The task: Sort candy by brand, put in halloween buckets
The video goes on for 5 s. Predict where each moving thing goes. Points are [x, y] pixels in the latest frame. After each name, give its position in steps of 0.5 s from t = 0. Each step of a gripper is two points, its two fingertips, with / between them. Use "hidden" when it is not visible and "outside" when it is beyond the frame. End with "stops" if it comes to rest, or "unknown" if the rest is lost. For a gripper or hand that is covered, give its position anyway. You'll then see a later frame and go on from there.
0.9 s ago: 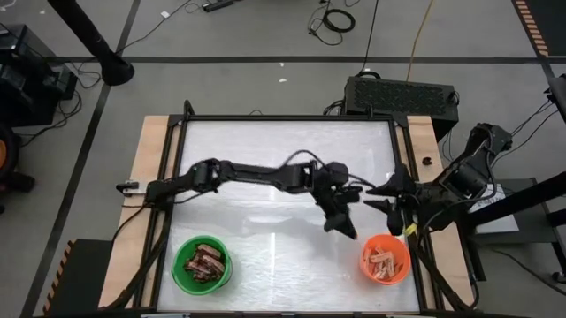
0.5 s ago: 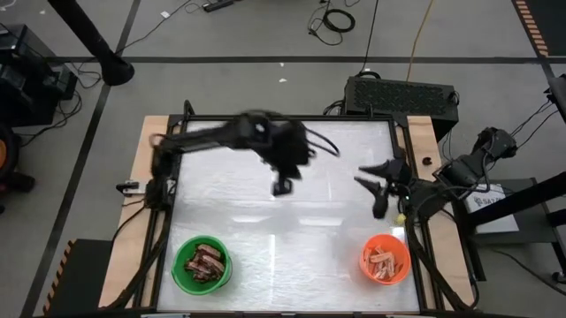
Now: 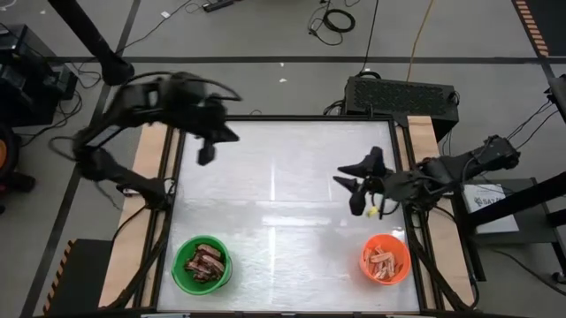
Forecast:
robot's left gripper: [240, 139]/[240, 139] [237, 149]/[237, 149] [230, 110]/[230, 110] [224, 125]/[224, 125] [215, 141]/[215, 141] [225, 153]/[225, 153] [226, 159]/[226, 159] [224, 155]/[224, 155] stops
robot's right gripper: [334, 177]/[337, 169] [314, 160]/[316, 155] [338, 128]/[338, 128] [346, 133]/[346, 133] [352, 145]/[352, 145] [351, 158]/[351, 158] [350, 164]/[350, 164] stops

